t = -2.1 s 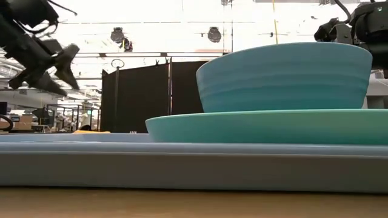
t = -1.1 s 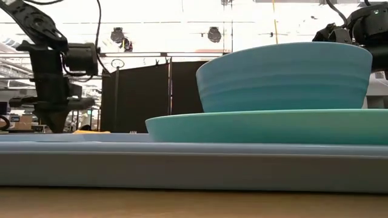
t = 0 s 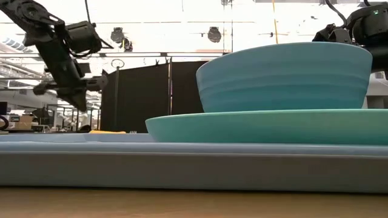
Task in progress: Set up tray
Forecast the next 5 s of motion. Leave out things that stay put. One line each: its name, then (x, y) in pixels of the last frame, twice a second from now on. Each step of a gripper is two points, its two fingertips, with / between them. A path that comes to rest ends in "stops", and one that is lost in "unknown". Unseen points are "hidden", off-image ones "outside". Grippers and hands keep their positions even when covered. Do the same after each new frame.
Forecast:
yellow cloth napkin: (107, 133) (107, 133) (107, 133) (108, 133) (110, 133) (111, 133) (106, 131) (107, 132) (107, 132) (108, 124) (112, 94)
robot's left gripper: (87, 110)/(87, 110) (86, 120)/(95, 119) (79, 130)/(93, 131) (85, 133)/(98, 132) (93, 140)/(106, 139) (98, 136)/(111, 134) (97, 129)/(109, 126) (93, 140)/(106, 137) (99, 141)/(105, 139) (109, 123)/(110, 123) (122, 68)/(123, 68)

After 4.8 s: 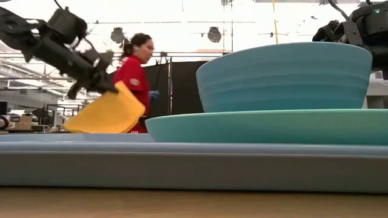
yellow cloth napkin: (108, 112) (118, 67) (102, 77) (87, 83) (82, 96) (81, 111) (63, 119) (59, 118) (58, 119) (55, 124) (55, 129)
green plate: (286, 128) (286, 128) (286, 128) (286, 128) (286, 128) (285, 127) (258, 127) (240, 127) stops
blue bowl: (284, 82) (284, 82) (284, 82) (284, 82) (284, 82) (283, 82) (245, 79) (219, 77) stops
robot's left gripper: (120, 90)/(120, 90) (122, 27)/(122, 26) (107, 20)/(107, 19) (119, 17)/(119, 16) (79, 20)/(79, 19) (93, 85)/(93, 85) (79, 119)/(79, 119) (89, 70)/(90, 69) (86, 89)/(86, 89) (69, 111)/(69, 111) (50, 128)/(57, 123)

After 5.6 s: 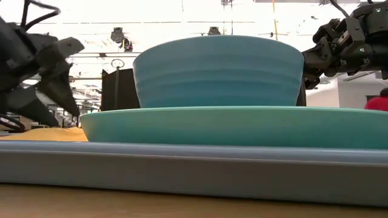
yellow cloth napkin: (55, 135) (55, 135) (55, 135) (55, 135) (55, 135) (55, 135) (50, 135) (45, 136) stops
green plate: (239, 127) (239, 127) (239, 127) (239, 127) (239, 127) (239, 127) (236, 126) (232, 126) stops
robot's left gripper: (58, 124)/(78, 115) (56, 99)/(74, 78) (54, 110)/(54, 110) (68, 120)/(68, 120) (102, 131)/(102, 131) (91, 148)/(91, 148) (69, 147)/(69, 147) (65, 147)/(65, 147) (104, 95)/(104, 95) (133, 111)/(142, 107) (136, 131)/(142, 129)

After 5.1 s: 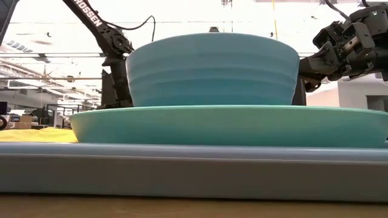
yellow cloth napkin: (44, 136) (44, 136) (44, 136) (44, 136) (44, 136) (44, 136) (44, 136) (44, 136) (44, 136) (44, 137) (61, 138)
metal fork: hidden hidden hidden hidden hidden (126, 75) (47, 91) (23, 111) (23, 122) (25, 131) (41, 138)
robot's left gripper: (135, 132)/(141, 131) (128, 128)/(134, 128) (125, 138)/(131, 138) (125, 144)/(129, 144) (129, 134)/(129, 134) (133, 75)/(134, 74) (59, 77)/(60, 76) outside outside outside outside/(4, 124)

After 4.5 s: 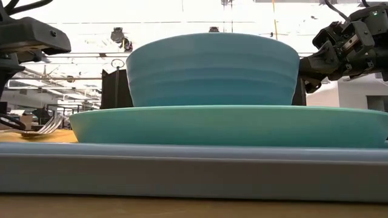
yellow cloth napkin: (44, 137) (61, 138) stops
metal fork: (25, 131) (41, 138) stops
robot's left gripper: outside outside/(4, 124) (113, 57)/(124, 50) (145, 97)/(152, 93) (149, 130)/(157, 129) (155, 131)/(163, 131) (153, 133)/(162, 132) (153, 133)/(161, 133) (151, 145)/(160, 145) (152, 145)/(156, 146) (150, 146)/(160, 147)

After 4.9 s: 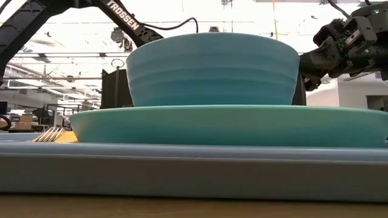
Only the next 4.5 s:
robot's left gripper: (153, 146)/(158, 146) (152, 127)/(175, 122) (200, 108)/(218, 92) (201, 132)/(217, 122) (206, 132)/(216, 125) (208, 130)/(208, 130) (207, 124)/(207, 124) (207, 109)/(207, 109) (205, 138)/(205, 138) (217, 136)/(218, 136)

